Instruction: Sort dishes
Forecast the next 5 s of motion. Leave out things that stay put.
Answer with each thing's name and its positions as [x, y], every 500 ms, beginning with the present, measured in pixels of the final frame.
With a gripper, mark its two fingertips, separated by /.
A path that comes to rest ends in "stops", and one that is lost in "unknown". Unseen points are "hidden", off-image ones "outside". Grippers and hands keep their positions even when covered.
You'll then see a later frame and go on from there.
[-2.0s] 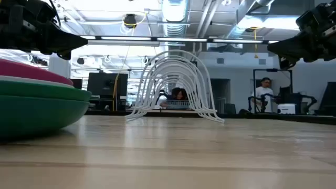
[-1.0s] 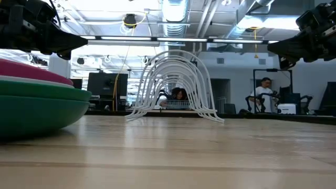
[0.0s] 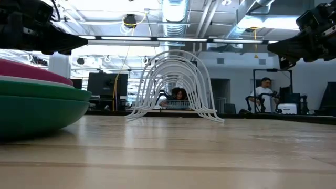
robot's left gripper: [87, 44]/[87, 44] [88, 45]/[88, 45] [88, 45]/[88, 45] [88, 45]/[88, 45] [85, 13]/[85, 13] outside outside outside outside outside outside
robot's right gripper: [268, 50]/[268, 50] [268, 50]/[268, 50] [268, 50]/[268, 50] [268, 50]/[268, 50] [268, 50]/[268, 50] [268, 50]/[268, 50] [267, 48]/[267, 48] [268, 48]/[268, 48] outside outside outside

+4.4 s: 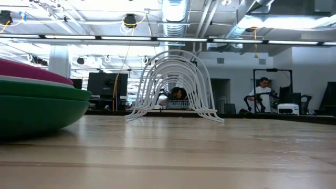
robot's left gripper: outside outside outside outside outside outside [8, 21]/[8, 21] outside outside outside outside
robot's right gripper: outside outside outside outside outside [92, 21]/[92, 21] [77, 38]/[77, 38] [71, 28]/[71, 28] [78, 48]/[78, 48] [61, 64]/[61, 64] [61, 69]/[61, 69]

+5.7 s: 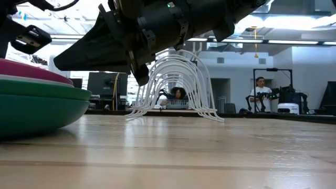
white plate: [32, 88] [32, 88] [32, 88] [32, 88] [30, 86] [28, 81] [27, 83] [27, 84] [26, 85] [26, 85] [27, 81]
pink plate: [29, 77] [29, 77] [29, 77] [29, 77] [29, 74] [27, 67] [27, 69] [27, 71] [27, 72] [27, 70] [27, 68]
orange plate: hidden hidden hidden hidden [25, 64] [24, 62] [26, 48] hidden hidden hidden [24, 57]
robot's right gripper: [59, 65]/[59, 65] [59, 64]/[59, 64] [61, 68]/[61, 68] [61, 68]/[61, 68] [62, 67]/[62, 67] [63, 68]/[63, 68] [63, 69]/[63, 69] [64, 71]/[64, 71] [66, 75]/[66, 75] [60, 63]/[60, 63] [59, 62]/[59, 62]

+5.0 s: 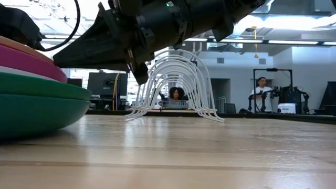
teal plate: [37, 114] [39, 114] [40, 115] [41, 115] [42, 115] stops
pink plate: [27, 68] [27, 66] [27, 64] [28, 60] [29, 57] [29, 55] [29, 56] [30, 58] [30, 60] [30, 62] [31, 62]
orange plate: [24, 57] [23, 56] [23, 53] [24, 49] [24, 46] [25, 44] [25, 45] [26, 48] [26, 51] [27, 53] [28, 54]
robot's right gripper: [59, 62]/[59, 62] [61, 71]/[61, 71] [65, 76]/[65, 76] [79, 14]/[82, 19] outside outside outside outside outside outside outside

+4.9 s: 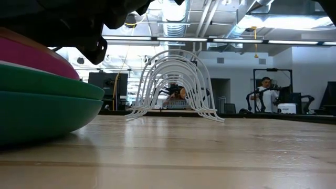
pink plate: [31, 62] [32, 64] [33, 63] [35, 65] [32, 73] [31, 70] [30, 67] [29, 68] [28, 68] stops
orange plate: [27, 53] [30, 56] [32, 56] [37, 59] hidden hidden hidden [25, 57] [24, 58] [22, 60] [21, 61]
robot's right gripper: outside outside/[10, 61] [8, 48]/[22, 71] [31, 66]/[32, 70] [42, 62]/[42, 62] [51, 51]/[51, 51] [66, 64]/[67, 64] [69, 70]/[69, 70] [69, 70]/[69, 70] [70, 71]/[70, 71] [71, 74]/[71, 74]

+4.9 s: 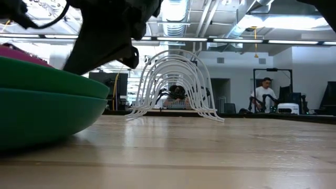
pink plate: [25, 68] [25, 65] [26, 63] [26, 64] [26, 64] [26, 63] [26, 60] [26, 59] [27, 60] [27, 61] [27, 52]
orange plate: [21, 61] hidden hidden hidden hidden hidden hidden [25, 28] [24, 32] [24, 43] [24, 38]
robot's right gripper: [69, 73]/[69, 73] [71, 74]/[71, 74] [72, 74]/[72, 74] [72, 74]/[72, 74] [71, 73]/[71, 73] [71, 73]/[71, 73] [71, 73]/[71, 73] [70, 72]/[70, 72] outside outside outside

